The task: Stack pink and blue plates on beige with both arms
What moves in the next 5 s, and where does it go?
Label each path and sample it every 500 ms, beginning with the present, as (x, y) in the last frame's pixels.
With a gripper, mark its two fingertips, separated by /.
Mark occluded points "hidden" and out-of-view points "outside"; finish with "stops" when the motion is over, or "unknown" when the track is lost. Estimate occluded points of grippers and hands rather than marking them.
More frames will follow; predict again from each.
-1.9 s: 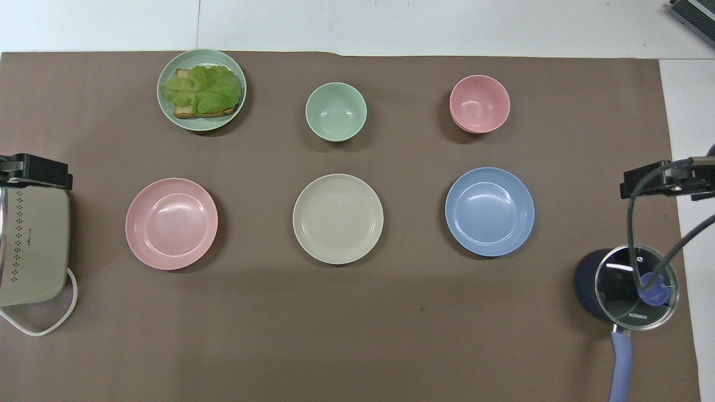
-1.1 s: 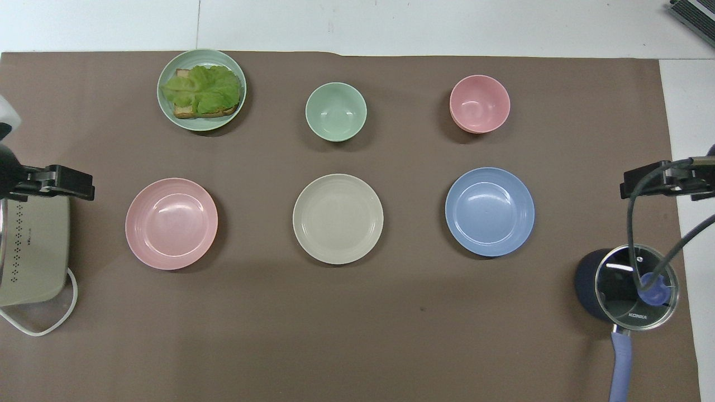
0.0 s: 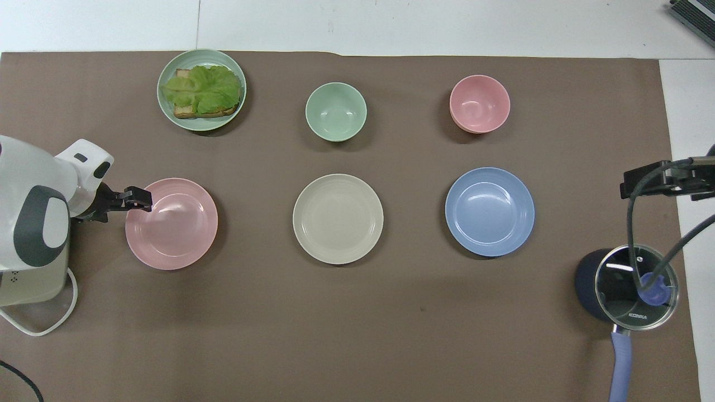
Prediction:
pink plate: (171, 223) (172, 223) (180, 219) (204, 203) (276, 195) (332, 207) (337, 215) stops
robot's left gripper: (144, 206)/(103, 217) (148, 222)/(121, 231) (130, 231)/(128, 232) (143, 214)/(141, 215) (228, 205)/(226, 206) (297, 221)/(295, 221) (294, 226)/(293, 227) (297, 215)/(271, 223) (195, 168)/(150, 176) (97, 152)/(39, 156) (66, 174)/outside

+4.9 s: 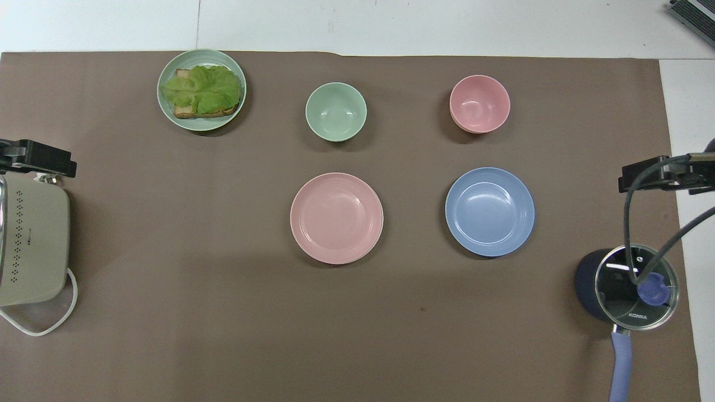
blue plate: (489, 211) (489, 211) (489, 211) (489, 211) (488, 211) (485, 207) (471, 198) (428, 199) (364, 205) (333, 204) (332, 208)
robot's left gripper: (66, 169)/outside (72, 181)/(7, 177) (71, 181)/(6, 177) (71, 181)/(6, 177) (71, 181)/(6, 177) (71, 181)/(6, 177) (71, 181)/(6, 177) (70, 181)/(5, 177) (55, 179)/outside (48, 179)/outside (45, 180)/outside
robot's right gripper: (691, 186)/(625, 184) (642, 177)/(586, 176) (581, 182)/(537, 182) (561, 199)/(521, 200) (545, 208)/(514, 207) (526, 208)/(524, 208) (525, 199)/(523, 199) (476, 200)/(474, 200) (409, 208)/(407, 208) (379, 210)/(378, 210) (380, 213)/(378, 212)

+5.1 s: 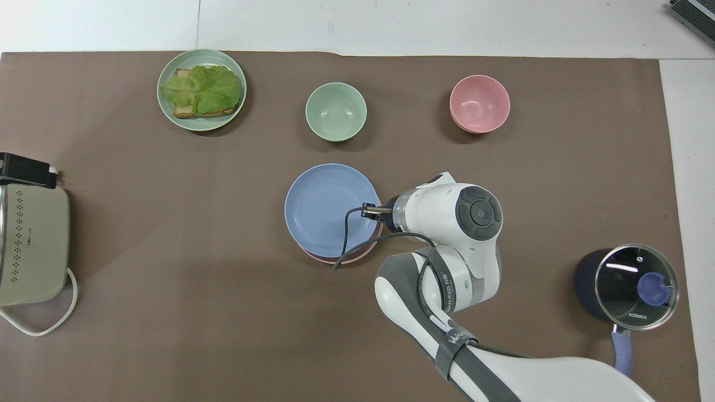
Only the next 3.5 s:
robot's right gripper: (378, 216)/(376, 215) (377, 227)/(371, 226) (384, 229)/(376, 228) (461, 198)/(423, 190) (587, 199)/(538, 183) (674, 188)/(610, 176) (689, 178)/(623, 167) (685, 194)/(619, 187)

